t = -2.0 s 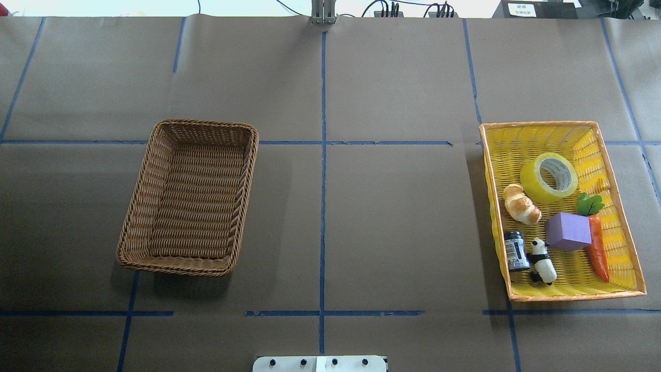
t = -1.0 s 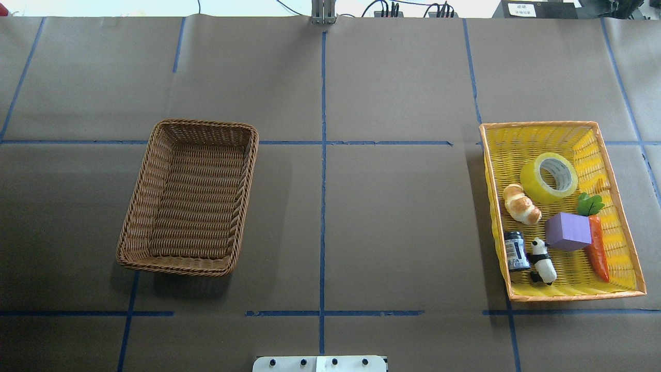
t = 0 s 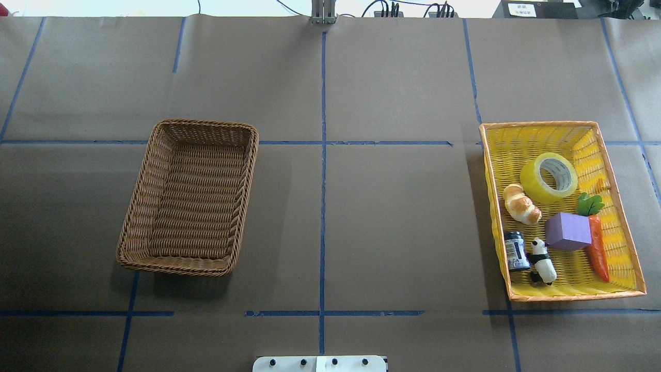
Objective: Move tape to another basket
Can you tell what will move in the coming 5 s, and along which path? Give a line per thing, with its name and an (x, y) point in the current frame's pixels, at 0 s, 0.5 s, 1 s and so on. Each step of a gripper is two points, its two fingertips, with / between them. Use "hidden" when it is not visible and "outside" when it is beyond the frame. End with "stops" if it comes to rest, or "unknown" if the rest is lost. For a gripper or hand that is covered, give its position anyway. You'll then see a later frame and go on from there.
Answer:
yellow tape roll: (548, 178) (548, 178) (548, 178) (548, 178) (548, 178) (548, 178) (548, 178) (549, 178) (557, 159) (568, 130) (548, 106)
robot's right gripper: outside (642, 114)/outside (577, 133)/(615, 134) (559, 154)/(595, 154) (549, 170)/(585, 168) (550, 175)/(587, 173) (549, 179)/(584, 177) (557, 181)/(571, 180) (562, 172)/(569, 172) (577, 135)/(584, 136) (557, 109)/(564, 111)

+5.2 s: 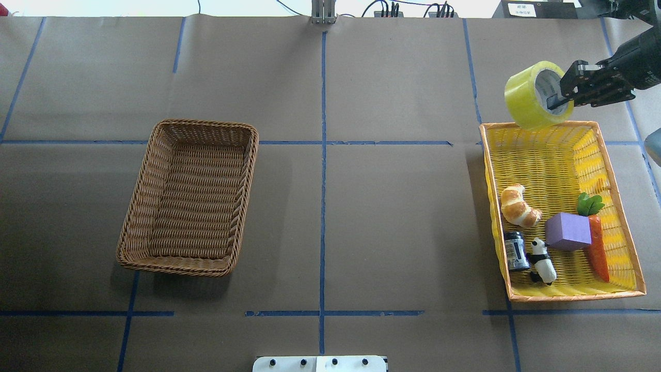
yellow tape roll: (539, 95) (491, 103) (443, 110) (398, 121) (372, 147) (368, 173) (357, 203) (332, 238) (325, 250) (318, 261) (315, 265)
robot's left gripper: outside (10, 151)/(46, 144) (96, 176)/(126, 158) (121, 177)/(151, 155) (135, 178)/(161, 153) (184, 194)/(201, 159) (235, 217)/(240, 169) (265, 220)/(260, 162) (289, 246)/(287, 188) (315, 258)/(313, 200) (323, 260)/(322, 204)
robot's right gripper: (546, 107)/(553, 109) (513, 122)/(520, 125) (468, 123)/(476, 127) (400, 137)/(407, 142) (378, 161)/(383, 166) (369, 185)/(372, 191) (355, 216)/(358, 222) (330, 249)/(332, 254) (322, 264)/(324, 269) (316, 273)/(318, 278) (313, 277)/(315, 282)

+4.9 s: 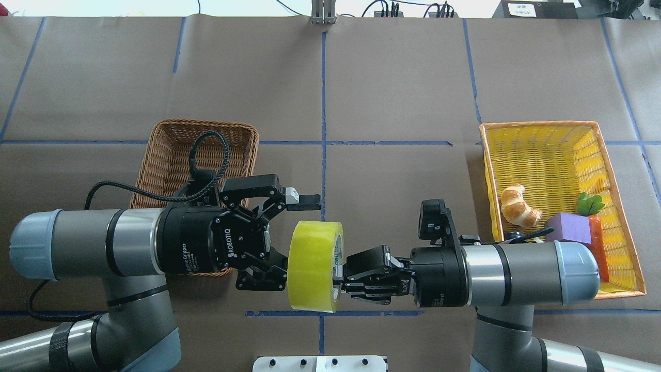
yellow tape roll: (315, 266) (314, 263) (312, 257) (309, 251) (290, 231) (240, 185) (211, 172) (195, 174) (189, 185) (180, 195) (192, 189)
robot's left gripper: (322, 260)/(321, 204) (325, 259)/(324, 207) (330, 250)/(330, 216) (331, 240)/(331, 228) (300, 206)/(299, 193) (249, 162)/(250, 150) (228, 153)/(232, 145) (211, 157)/(218, 152) (214, 188)/(222, 186) (201, 194)/(209, 194) (191, 188)/(210, 187)
robot's right gripper: (313, 276)/(316, 282) (312, 275)/(314, 281) (316, 263)/(323, 285) (319, 259)/(327, 285) (321, 258)/(328, 284) (330, 238)/(336, 265) (361, 164)/(379, 192) (398, 132)/(428, 152) (452, 115)/(488, 123) (520, 120)/(557, 117) (546, 127)/(582, 121)

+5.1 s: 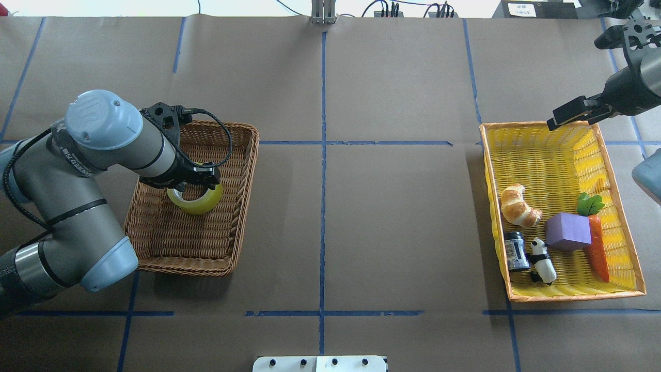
robot's left gripper: (185, 187)/(211, 185) (128, 158)/(172, 162) (1, 126)/(45, 133) outside outside outside outside outside stops
robot's right gripper: (549, 128)/(586, 122) (592, 138)/(628, 128) (658, 147)/outside outside outside outside outside outside outside stops

